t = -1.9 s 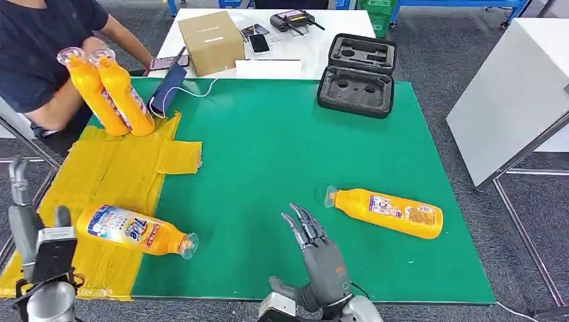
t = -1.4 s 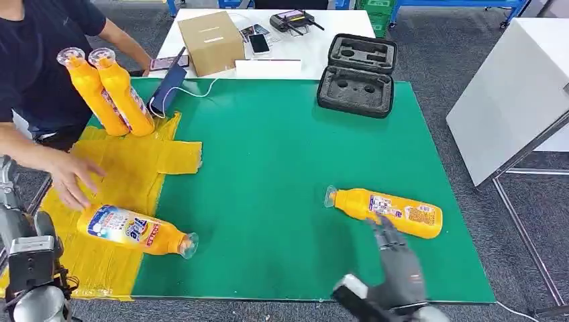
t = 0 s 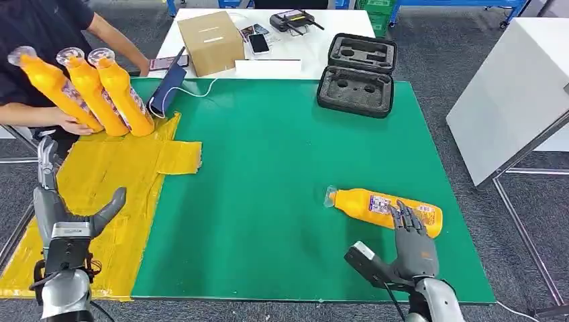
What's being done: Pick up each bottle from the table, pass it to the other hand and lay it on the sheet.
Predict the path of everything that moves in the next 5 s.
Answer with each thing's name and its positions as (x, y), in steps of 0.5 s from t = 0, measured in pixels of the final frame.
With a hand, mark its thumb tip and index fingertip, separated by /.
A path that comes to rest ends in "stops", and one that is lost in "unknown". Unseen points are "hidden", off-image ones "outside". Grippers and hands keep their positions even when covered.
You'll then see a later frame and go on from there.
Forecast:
orange detergent bottle: (388, 212) (388, 212) (388, 212) (388, 211) (387, 210) (387, 209) (385, 203) (358, 189) (315, 169) (288, 157) (265, 149)
orange detergent bottle: (58, 92) (67, 93) (75, 94) (75, 94) (75, 94) (83, 93) stops
orange detergent bottle: (95, 93) (98, 93) (100, 94) (100, 94) (100, 94) (108, 95) stops
orange detergent bottle: (124, 93) (126, 93) (128, 93) (128, 93) (128, 93) (135, 93) (141, 95) stops
left robot hand: (122, 189)/(50, 138) (125, 187)/(57, 136) (129, 186)/(62, 133) (134, 184)/(68, 130) (136, 182)/(72, 127) (141, 179)/(79, 124) (159, 170)/(103, 112) (157, 177)/(119, 126) (140, 197)/(126, 159) (146, 202)/(140, 163) (158, 203)/(155, 161)
right robot hand: (366, 260)/(389, 206) (379, 251)/(404, 201) (389, 243)/(416, 196) (388, 235)/(415, 190) (389, 230)/(416, 187) (388, 226)/(413, 186) (385, 224)/(411, 192) (366, 214)/(386, 183) (337, 200)/(347, 164) (309, 196)/(321, 157) (282, 194)/(298, 152)
human hand on the left: (78, 118)/(92, 130) (76, 119)/(86, 132) (60, 96)/(71, 109) outside (62, 100)/(73, 114) (85, 116)/(99, 129) (91, 120)/(103, 133) outside outside outside outside
human hand on the right: (141, 73)/(148, 72) (138, 72)/(147, 73) (127, 59)/(136, 59) (165, 53)/(180, 49) (166, 54)/(180, 49) (166, 54)/(179, 49) (122, 23)/(138, 19) outside outside outside outside

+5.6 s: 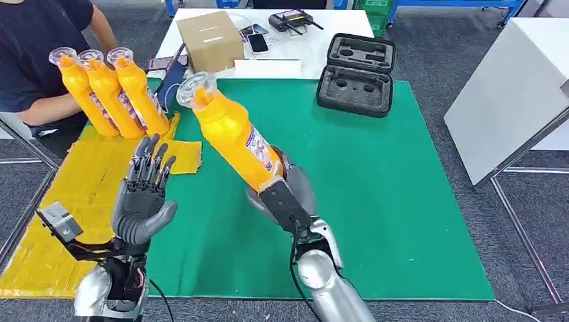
orange detergent bottle: (236, 138) (184, 164) (131, 190) (100, 214) (100, 222) (102, 224) (87, 220) (112, 232) (124, 257) (133, 262) (134, 263)
left robot hand: (172, 205)/(173, 157) (172, 210)/(175, 162) (172, 215)/(176, 167) (161, 232)/(164, 179) (159, 238)/(158, 196) (162, 239)/(158, 197) (147, 228)/(134, 189) (119, 254)/(107, 207) (127, 276)/(127, 233) (132, 287)/(140, 231) (133, 290)/(141, 225)
right robot hand: (250, 192)/(271, 147) (219, 210)/(227, 161) (188, 228)/(182, 174) (164, 247)/(156, 190) (162, 253)/(127, 197) (164, 255)/(130, 198) (185, 276)/(179, 208) (201, 281)/(206, 204) (216, 284)/(226, 202) (220, 286)/(232, 201) (220, 286)/(232, 201)

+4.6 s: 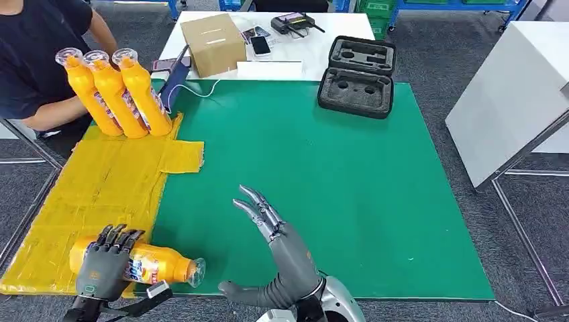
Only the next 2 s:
orange detergent bottle: (135, 263) (134, 262) (145, 242) (147, 232) (124, 229)
left robot hand: (133, 289)/(143, 231) (133, 290)/(140, 223) (142, 279)/(140, 229) (100, 246)/(84, 198) (75, 231)/(64, 173)
right robot hand: (220, 286)/(233, 201) (220, 286)/(232, 201) (218, 283)/(230, 198) (216, 278)/(233, 195) (234, 264)/(261, 181)
human hand on the left: outside outside outside (98, 148)/(88, 154) (106, 202)/(92, 216)

